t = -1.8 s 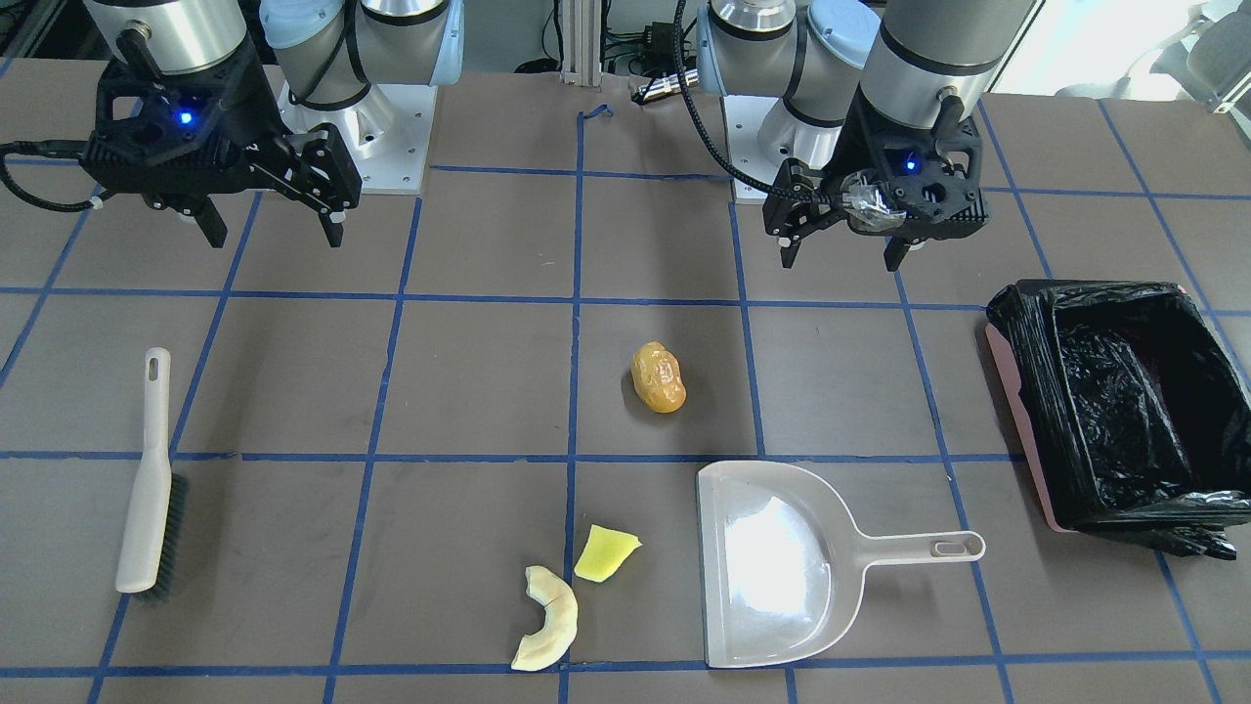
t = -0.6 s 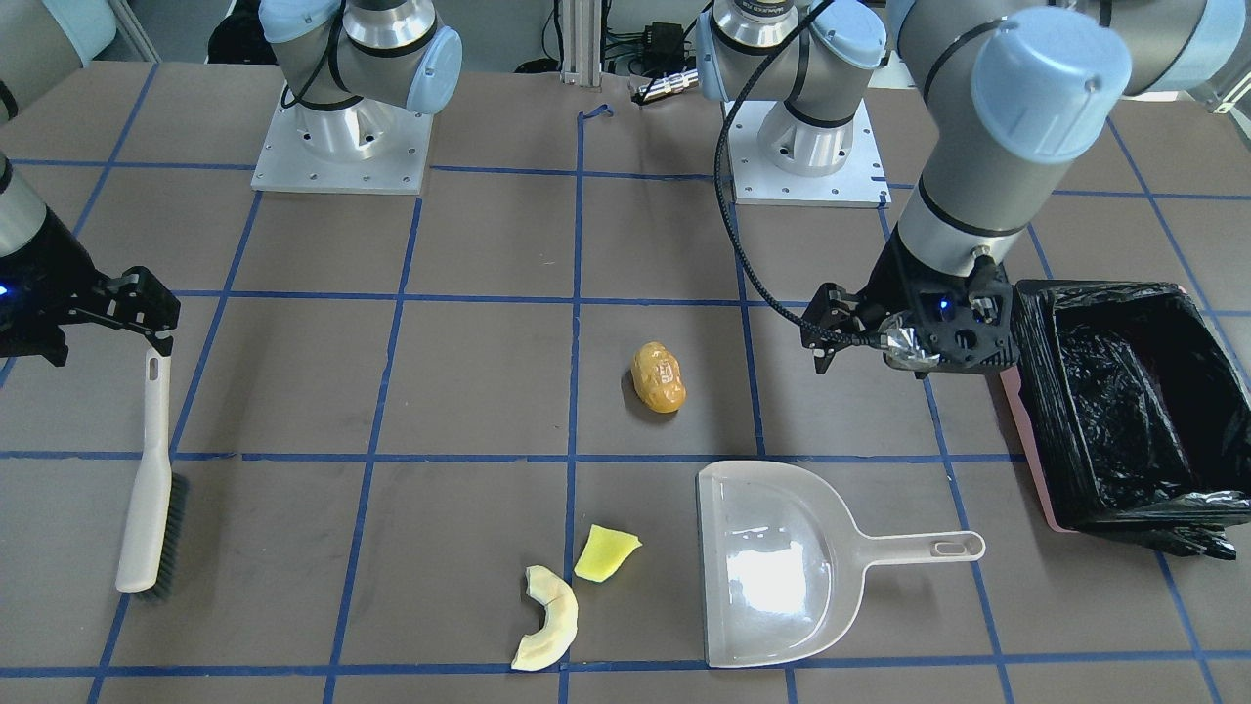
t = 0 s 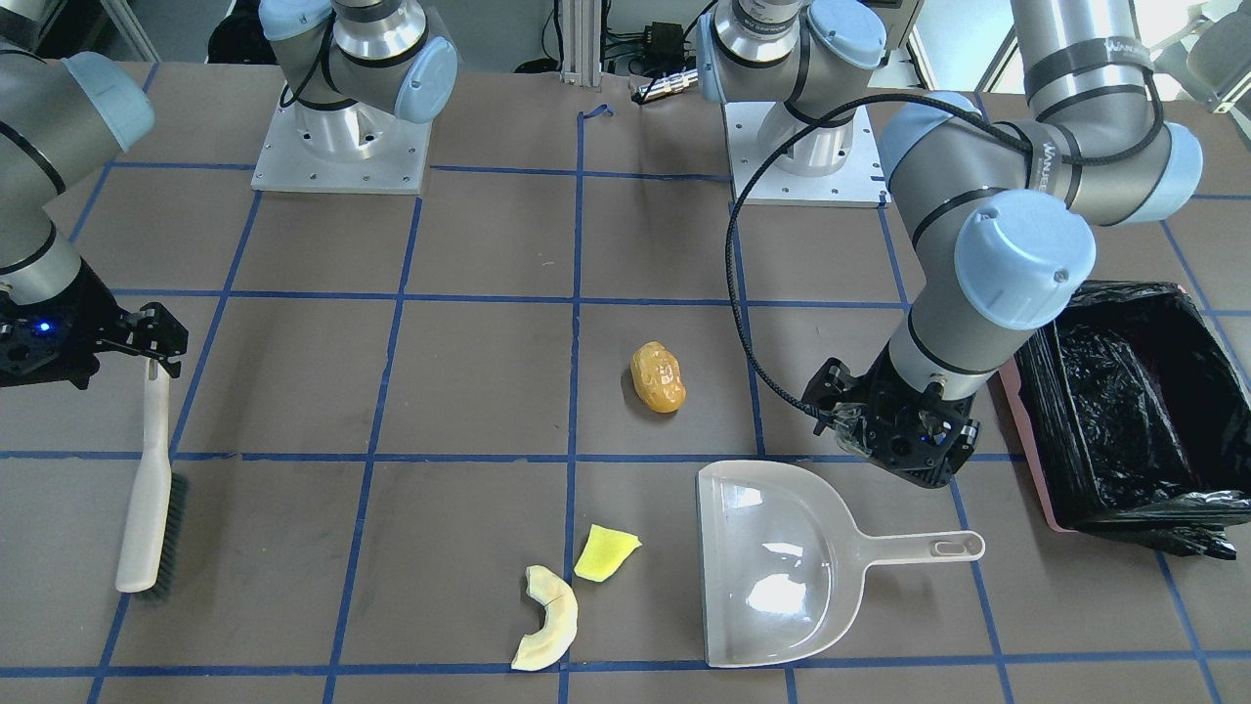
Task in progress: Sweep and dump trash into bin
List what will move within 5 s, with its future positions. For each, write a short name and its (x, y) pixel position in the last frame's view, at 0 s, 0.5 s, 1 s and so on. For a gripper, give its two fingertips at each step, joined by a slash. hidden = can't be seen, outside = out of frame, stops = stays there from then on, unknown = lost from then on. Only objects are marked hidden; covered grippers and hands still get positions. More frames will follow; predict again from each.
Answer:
white hand brush: (150, 489) (150, 489) (151, 489) (157, 491) (163, 492) (158, 496) (177, 505) (234, 519) (291, 532) (338, 543) (380, 554)
robot's left gripper: (899, 466)/(819, 428) (918, 523)/(864, 455) (916, 577)/(890, 500) (929, 587)/(910, 512) (930, 584)/(913, 517) (929, 572)/(921, 544) stops
robot's right gripper: (174, 374)/(88, 384) (184, 388)/(106, 400) (185, 396)/(112, 411) (180, 401)/(133, 411) (184, 407)/(151, 415) (173, 410)/(151, 415) (159, 416)/(136, 420) (190, 432)/(166, 434) (317, 444)/(293, 444) (362, 452)/(339, 452) (403, 464)/(380, 464)

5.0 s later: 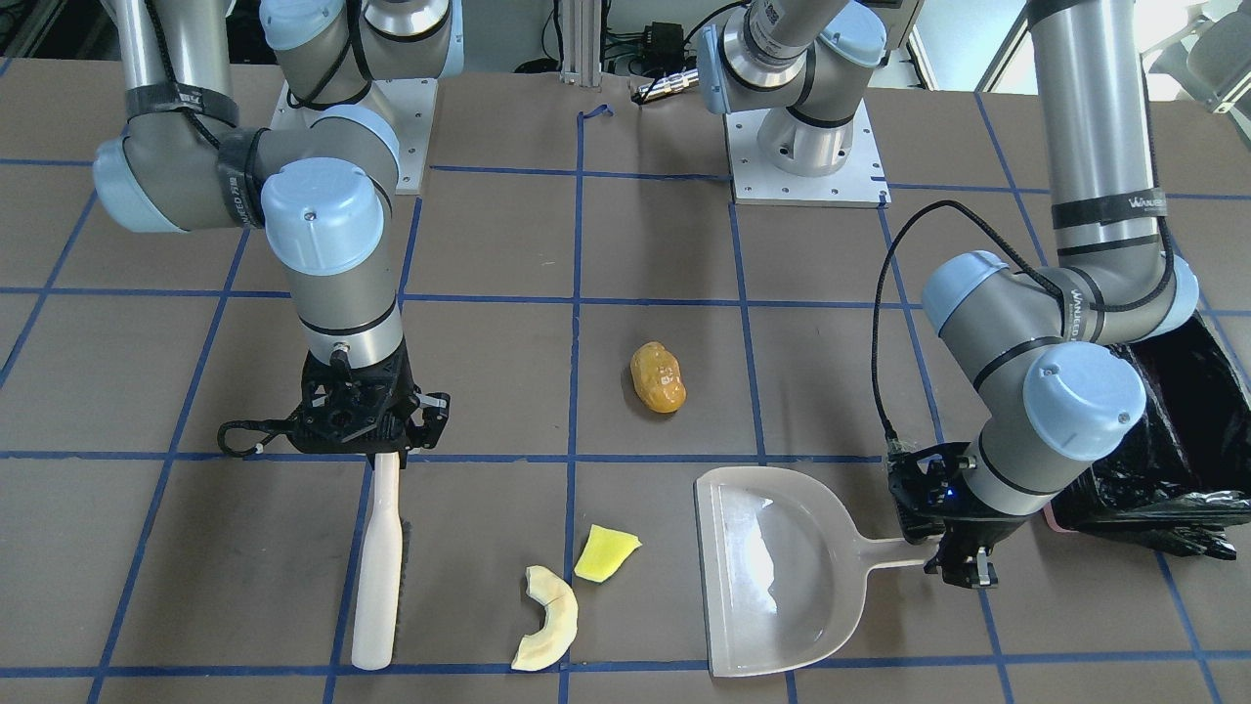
white hand brush: (379, 553) (402, 571) (460, 571) (513, 558) (563, 542) (606, 535) (648, 529) (684, 522) (710, 510) (669, 473) (602, 427)
white plastic dustpan: (792, 567) (792, 567) (792, 567) (792, 567) (792, 567) (792, 567) (792, 567) (792, 567) (792, 567) (787, 537) (781, 496)
yellow sponge piece: (606, 553) (606, 553) (606, 553) (617, 545) (631, 534) (657, 520) (689, 508) (727, 506) (755, 506) (761, 481) (760, 446)
pale curved food slice: (549, 618) (549, 618) (549, 618) (572, 611) (602, 602) (642, 596) (685, 592) (722, 588) (752, 581) (759, 551) (756, 511)
robot's left gripper: (929, 571)/(921, 544) (928, 571)/(920, 544) (927, 570)/(920, 543) (928, 569)/(920, 542) (928, 569)/(920, 542) (928, 569)/(920, 542) (929, 569)/(921, 542) (928, 569)/(921, 542) (928, 568)/(920, 541) (927, 568)/(919, 541) (929, 534)/(922, 508)
robot's right gripper: (402, 463)/(379, 463) (426, 477)/(402, 477) (476, 480)/(452, 482) (528, 480)/(507, 482) (582, 463)/(562, 463) (624, 452)/(604, 452) (667, 453)/(647, 453) (712, 445)/(692, 445) (740, 430)/(720, 430) (692, 406)/(671, 406) (613, 376)/(592, 376)

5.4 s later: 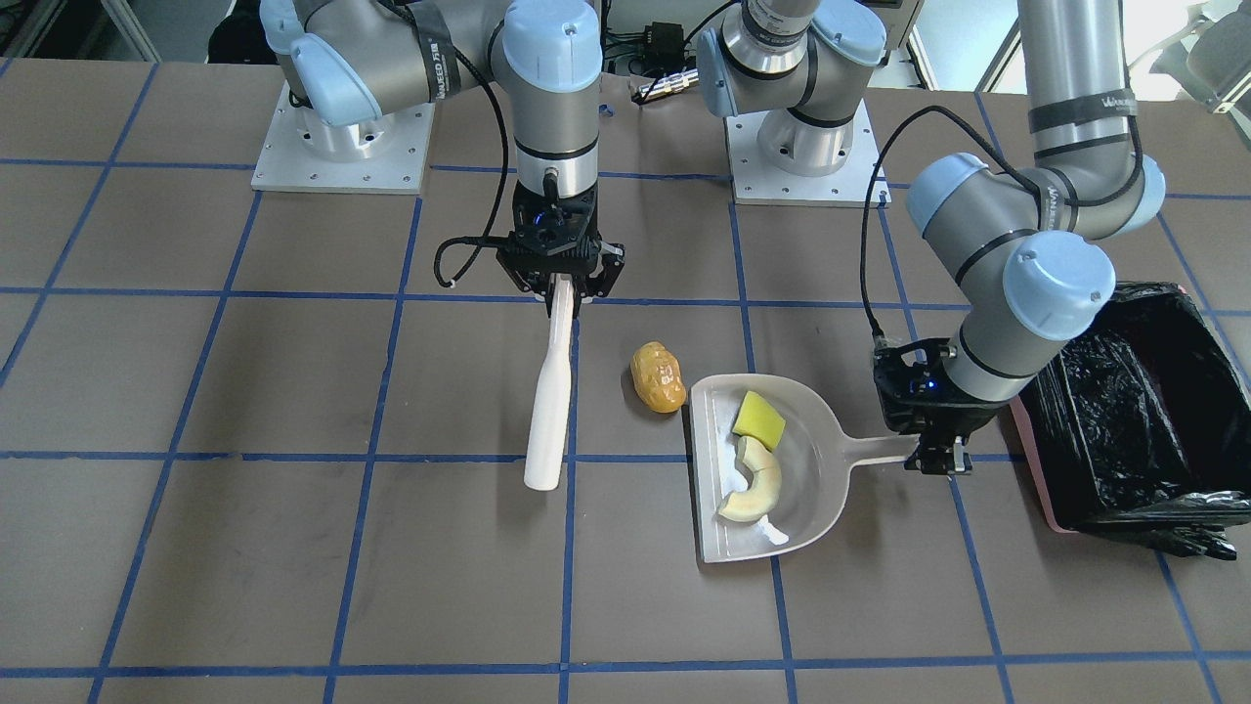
white hand brush: (549, 391) (582, 373) (614, 355) (647, 342) (681, 334) (712, 327) (661, 352) (566, 394) (396, 464) (225, 534) (172, 534)
white plastic dustpan: (776, 463) (770, 436) (763, 408) (760, 395) (759, 396) (759, 397) (772, 413) (833, 415) (977, 397) (1121, 378) (1172, 361)
orange-brown potato: (659, 377) (662, 378) (665, 379) (683, 383) (714, 391) (745, 399) (759, 413) (822, 415) (966, 395) (1111, 376) (1136, 377)
yellow sponge piece: (758, 418) (751, 393) (744, 368) (744, 356) (752, 355) (759, 354) (772, 366) (828, 366) (959, 345) (1089, 325) (1136, 320)
pale curved food slice: (754, 481) (747, 453) (739, 424) (743, 413) (759, 419) (775, 425) (794, 439) (862, 441) (1013, 421) (1165, 401) (1206, 390)
robot's left gripper: (907, 467)/(901, 443) (880, 405)/(875, 384) (876, 397)/(871, 377) (877, 398)/(872, 378) (878, 401)/(873, 380) (876, 403)/(871, 382) (881, 408)/(875, 387) (964, 425)/(953, 402) (1142, 401)/(1122, 377) outside/(1249, 316) outside
robot's right gripper: (576, 316)/(555, 315) (602, 273)/(582, 271) (634, 273)/(616, 272) (671, 281)/(653, 281) (716, 275)/(697, 275) (728, 264)/(709, 264) (691, 277)/(671, 278) (608, 319)/(586, 319) (462, 390)/(438, 390) (266, 441)/(239, 442) (168, 455)/(140, 456)

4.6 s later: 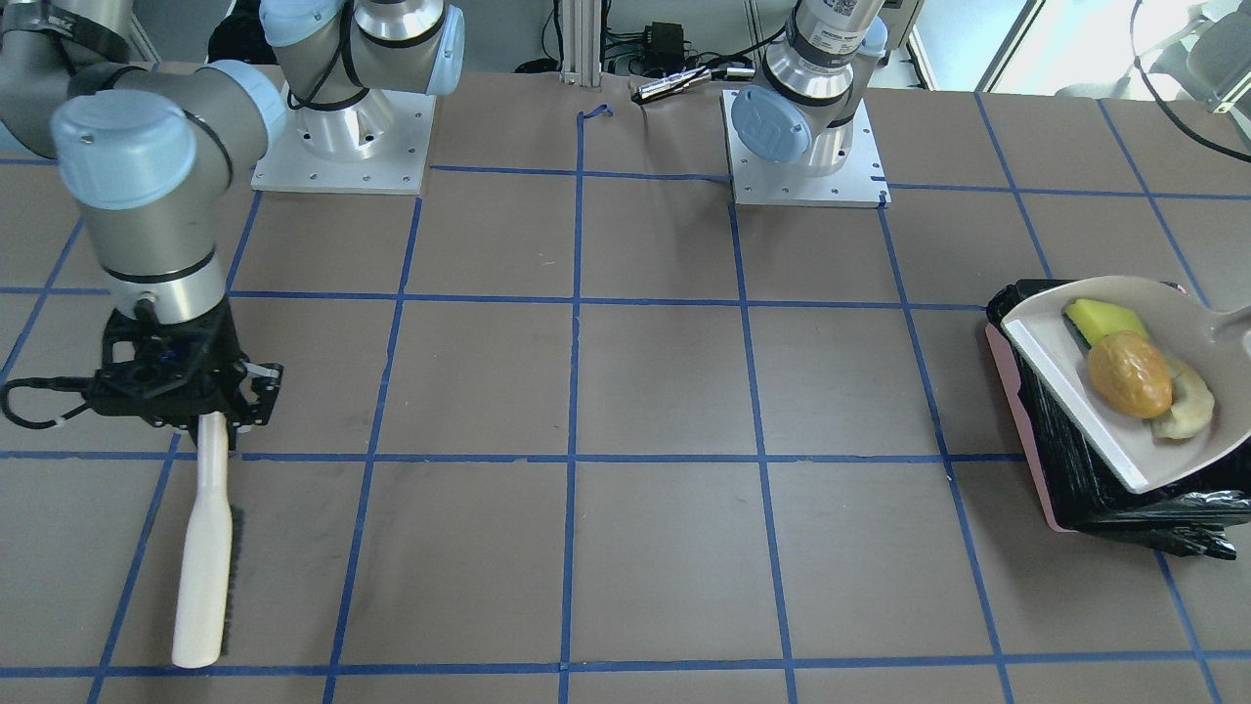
white hand brush: (205, 542) (168, 533) (131, 524) (112, 515) (116, 509) (125, 504) (134, 499) (140, 494) (145, 489) stops
white plastic dustpan: (1138, 375) (1177, 360) (1215, 344) (1229, 354) (1241, 389) (1138, 462) (1015, 540) (929, 568) (863, 570) (807, 571) (802, 569)
orange-brown potato: (1128, 374) (1138, 378) (1147, 382) (1095, 382) (1078, 388) (1079, 389) (1079, 389) hidden hidden hidden hidden
yellow sponge piece: (1104, 323) (1140, 320) (1175, 317) (1152, 366) (1143, 390) (1144, 391) (1144, 391) hidden hidden hidden hidden
pale curved food slice: (1183, 399) (1209, 388) (1236, 378) (1145, 427) (1106, 448) (1106, 448) (1106, 448) hidden hidden hidden hidden
robot's left gripper: outside outside outside outside outside outside outside/(1242, 518) (1053, 604)/(1042, 575) (967, 594)/(959, 566) (946, 586)/(939, 559) (935, 580)/(928, 552)
robot's right gripper: (247, 445)/(219, 445) (164, 455)/(137, 456) (153, 443)/(128, 444) (140, 434)/(116, 434) (148, 430)/(124, 430) (156, 426)/(133, 427) (166, 421)/(143, 422) (176, 415)/(154, 416) (183, 411)/(162, 411) (185, 410)/(175, 410) (188, 412)/(179, 412)

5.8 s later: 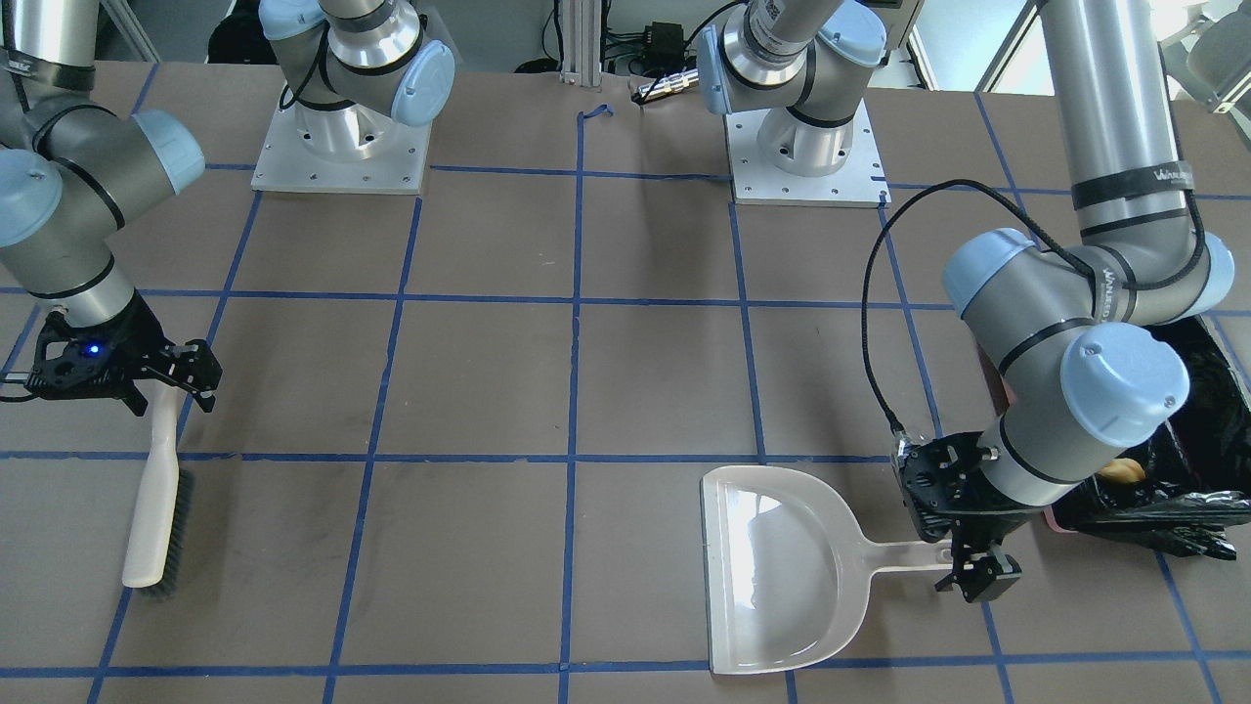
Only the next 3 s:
robot's left gripper: (938, 585)/(909, 510) (945, 464)/(887, 393) (944, 309)/(865, 260) (926, 252)/(838, 236) (898, 240)/(808, 240) (910, 240)/(820, 242) (912, 242)/(822, 244)
robot's right gripper: (208, 409)/(145, 412) (188, 408)/(115, 412) (128, 376)/(38, 383) (212, 335)/(112, 343) (356, 285)/(254, 283) (374, 267)/(272, 264) (374, 263)/(271, 261)

